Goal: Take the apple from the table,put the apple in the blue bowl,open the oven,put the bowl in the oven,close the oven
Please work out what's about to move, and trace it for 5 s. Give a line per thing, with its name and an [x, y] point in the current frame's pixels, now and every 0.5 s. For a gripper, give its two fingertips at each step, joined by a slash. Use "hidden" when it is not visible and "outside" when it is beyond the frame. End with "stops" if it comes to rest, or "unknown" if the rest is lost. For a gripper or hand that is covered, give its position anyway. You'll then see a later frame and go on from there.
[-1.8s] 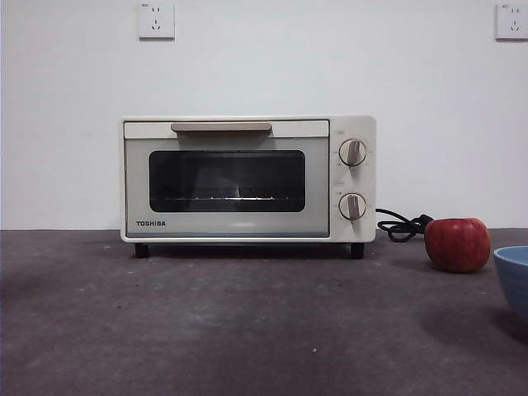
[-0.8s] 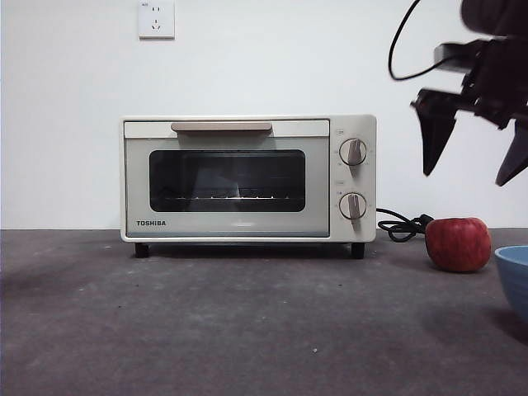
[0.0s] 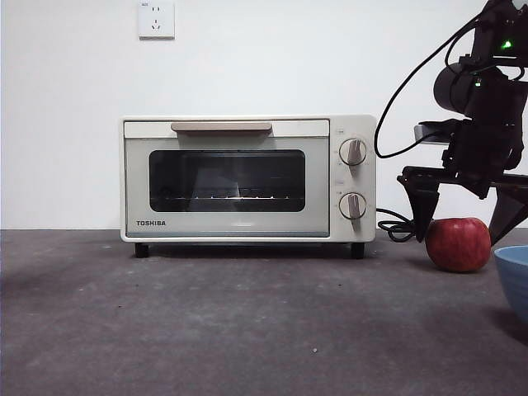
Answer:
red apple: [458, 245] [476, 162] [503, 121] [526, 139] hidden hidden hidden hidden hidden hidden hidden
oven door with glass window: [226, 179] [226, 179] [226, 179] [226, 179] [226, 179] [226, 179] [224, 180] [220, 187] [215, 211] [212, 244] [212, 244]
left gripper: outside outside [75, 89]/[79, 83] [165, 83]/[169, 78] [195, 109]/[198, 106] [200, 120]/[203, 117] [211, 130]/[215, 127] [211, 150]/[215, 147] [170, 193]/[175, 189] [170, 212]/[175, 207] [154, 133]/[160, 128]
right gripper: [419, 242]/[489, 245] [436, 159]/[508, 163] [475, 118]/[523, 123] [524, 162]/[526, 168] [526, 213]/[526, 219] [526, 229]/[526, 235] outside outside outside outside outside

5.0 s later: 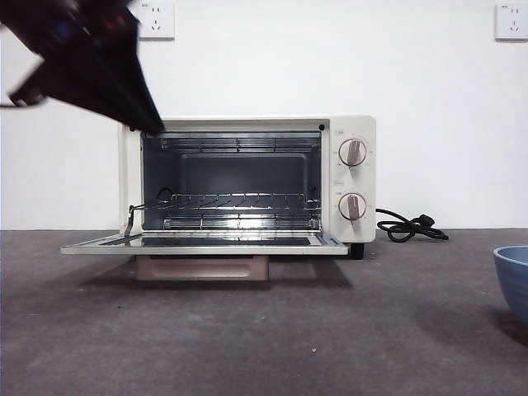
red apple: hidden hidden hidden hidden [472, 204] [319, 141] [253, 155] [259, 164] [262, 170] [251, 173] [253, 173]
blue bowl: [526, 286] [526, 286] [526, 286] [522, 269] [472, 224] [316, 153] [251, 164] [256, 171] [262, 179] [254, 180] [255, 181]
left gripper: [158, 135]/[164, 130] [66, 89]/[78, 82] [49, 66]/[62, 59] [43, 69]/[56, 62] [36, 72]/[49, 65] [32, 73]/[45, 65] outside outside outside outside outside
right gripper: outside outside outside outside outside [368, 147]/[373, 149] [293, 165]/[297, 167] [293, 173]/[297, 176] [289, 173]/[308, 182] [285, 163]/[314, 176] [293, 155]/[324, 165]

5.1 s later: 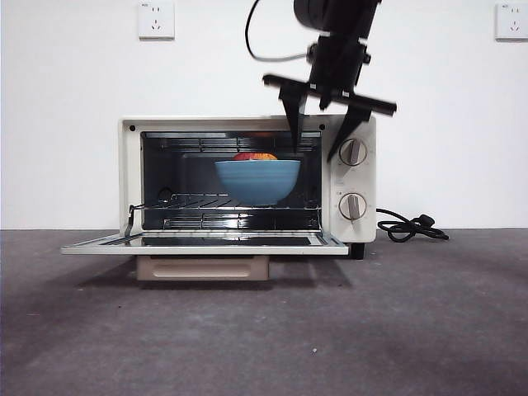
blue bowl: [257, 181] [257, 181] [257, 181] [257, 181] [257, 181] [257, 181] [257, 181] [259, 173] [261, 170] [257, 174] [257, 175]
oven door with glass window: [212, 244] [212, 244] [212, 244] [212, 244] [212, 244] [212, 244] [213, 243] [215, 216] [223, 183] [226, 179] [226, 179]
left gripper: outside outside [19, 78]/[30, 72] [48, 138]/[56, 131] [36, 196]/[42, 191] [48, 246]/[54, 241] [63, 264]/[69, 259] [94, 240]/[97, 237] [128, 153]/[130, 151] [129, 121]/[132, 119] outside
right gripper: [295, 153]/[328, 163] [306, 86]/[338, 94] [327, 9]/[356, 13] outside outside outside outside outside outside outside outside

